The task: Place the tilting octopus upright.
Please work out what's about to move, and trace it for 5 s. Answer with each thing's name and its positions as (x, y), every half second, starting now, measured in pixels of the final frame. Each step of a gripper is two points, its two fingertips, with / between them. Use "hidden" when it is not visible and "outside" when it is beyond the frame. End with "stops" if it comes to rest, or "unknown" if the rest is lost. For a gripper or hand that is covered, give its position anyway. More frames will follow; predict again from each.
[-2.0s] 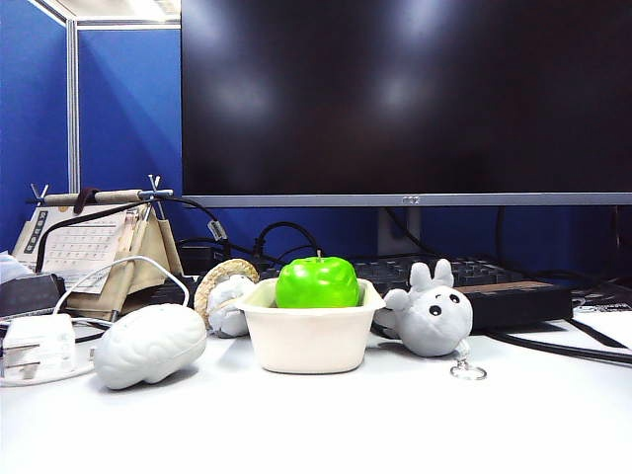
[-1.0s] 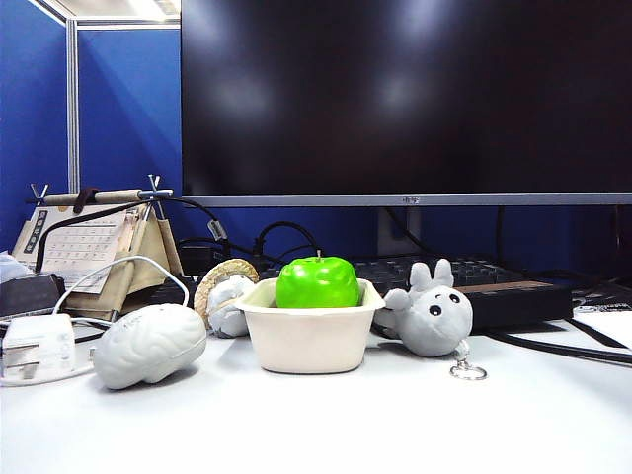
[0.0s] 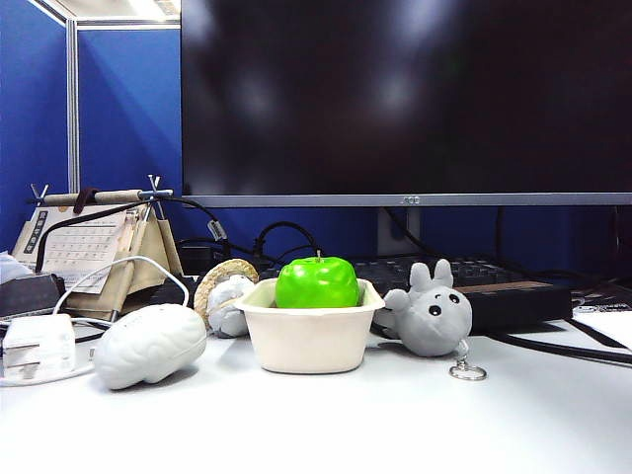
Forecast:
robot's left gripper: outside outside outside (288, 23)/(291, 19) (283, 73)/(297, 55) (288, 97)/(303, 80) (292, 94)/(306, 77) (287, 99)/(302, 82) stops
robot's right gripper: outside outside (545, 55)/(547, 56) (477, 138)/(479, 140) (467, 161)/(487, 175) (466, 191)/(486, 203) (463, 232)/(484, 244) (446, 227)/(480, 246) (434, 264)/(467, 283) (423, 264)/(454, 282) (421, 261)/(441, 272)

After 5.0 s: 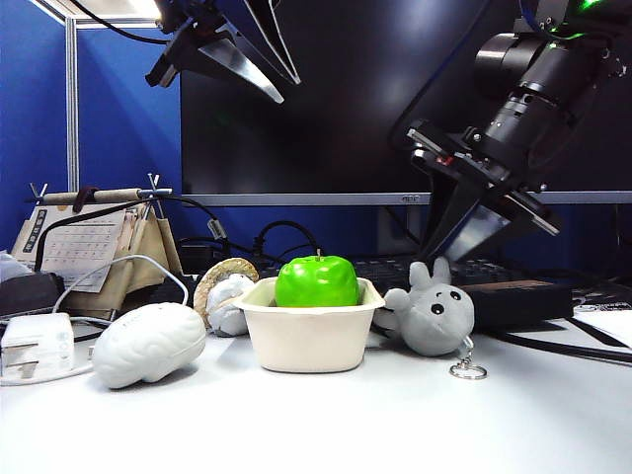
gray plush octopus keychain: (429, 310) (431, 311) (434, 311) (431, 312) (431, 312) (431, 312) (431, 312) (431, 312) (430, 312) (426, 314) (413, 315)
cream rectangular container: (310, 327) (310, 327) (310, 327) (310, 327) (310, 327) (310, 327) (310, 327) (310, 327) (310, 327) (306, 327) (292, 327)
robot's right gripper: (422, 261)/(442, 273) (432, 269)/(459, 284) (429, 269)/(471, 291) (423, 257)/(462, 280) (438, 197)/(478, 221) (443, 203)/(487, 229) (433, 258)/(478, 283) (427, 258)/(471, 283) (432, 270)/(478, 295) (417, 298)/(462, 324) (414, 300)/(440, 315)

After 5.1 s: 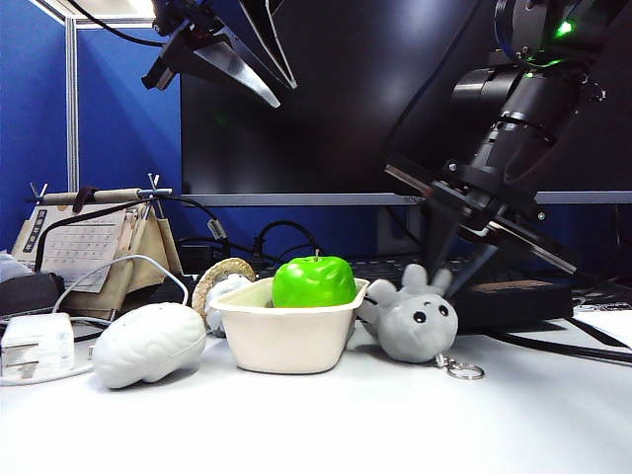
gray plush octopus keychain: (411, 315) (420, 318) (507, 293) (567, 263) (562, 230) (584, 231) (595, 220) (605, 210) (610, 225) (612, 242) (613, 276)
cream rectangular container: (289, 327) (297, 328) (304, 329) stops
robot's right gripper: (420, 304)/(434, 312) (439, 311)/(442, 313) (502, 261)/(506, 262) (582, 245)/(585, 244) (548, 204)/(550, 202) (559, 209)/(559, 206) (565, 214)/(564, 212) (580, 195)/(578, 193) (578, 215)/(576, 213) (575, 234)/(573, 231) (566, 260)/(565, 258)

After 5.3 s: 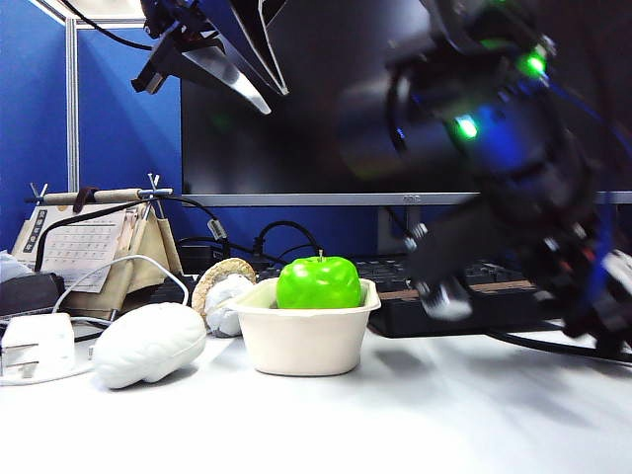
gray plush octopus keychain: (613, 294) (627, 305) (629, 315) (624, 324) (616, 321) (609, 322) (605, 330) (601, 335) stops
robot's left gripper: (271, 112)/(286, 94) (269, 113)/(285, 95) (269, 113)/(285, 95) (269, 113)/(285, 95) (269, 113)/(285, 95) (270, 113)/(286, 95) (270, 112)/(286, 95) (270, 113)/(285, 95) (274, 107)/(289, 88) outside outside
robot's right gripper: (590, 288)/(589, 285) (614, 281)/(612, 278) (609, 307)/(608, 304) (597, 336)/(594, 324) (592, 350)/(587, 323) (575, 357)/(571, 327) (586, 336)/(583, 306) (590, 333)/(586, 301) outside (606, 189)/(620, 157) outside

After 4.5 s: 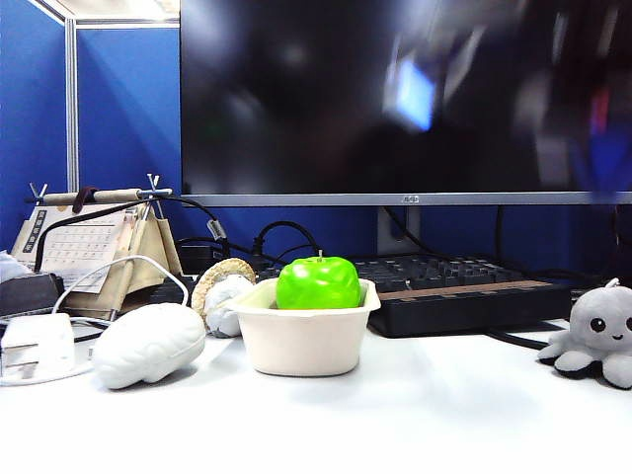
robot's right gripper: (606, 191)/(619, 159) outside outside outside outside outside outside stops

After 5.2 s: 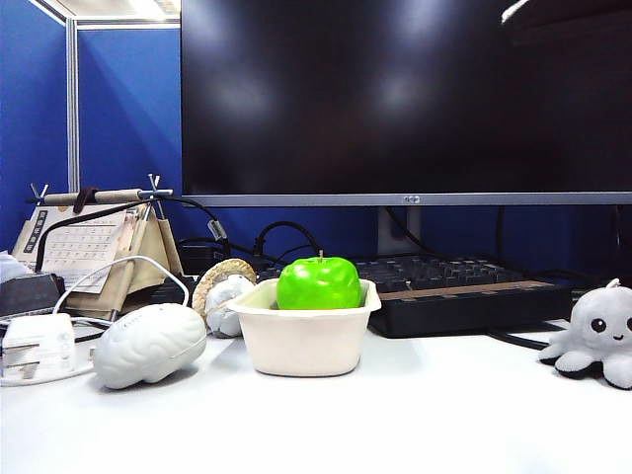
robot's right gripper: outside outside outside outside outside outside outside outside outside (556, 47)/(556, 47) outside

